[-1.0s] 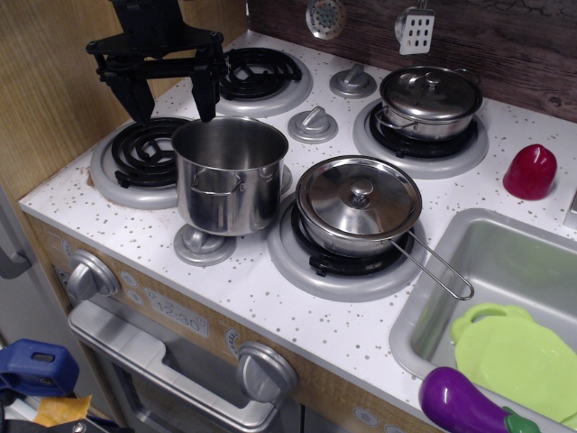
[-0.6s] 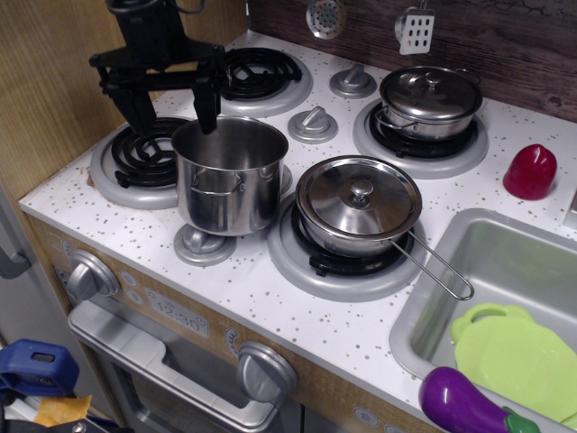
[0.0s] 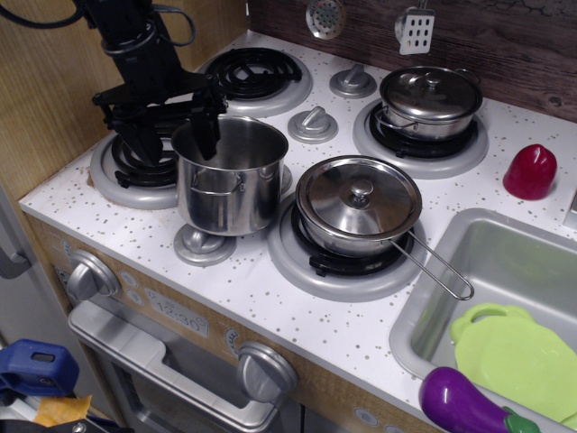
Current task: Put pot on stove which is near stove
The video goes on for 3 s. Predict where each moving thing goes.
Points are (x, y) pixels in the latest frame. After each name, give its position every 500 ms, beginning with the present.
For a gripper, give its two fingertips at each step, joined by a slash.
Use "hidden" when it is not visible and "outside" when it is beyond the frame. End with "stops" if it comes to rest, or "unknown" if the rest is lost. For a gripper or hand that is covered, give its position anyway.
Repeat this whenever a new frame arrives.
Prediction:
open stainless steel pot: (230, 175) (229, 172) (225, 155) (194, 125) (169, 98) (163, 110) (157, 122)
black robot gripper: (152, 164)/(208, 159) (170, 169)/(192, 161) (170, 157)/(181, 152) (142, 122)/(154, 119) (122, 88)/(133, 86) (124, 93)/(135, 92) (126, 98)/(137, 99)

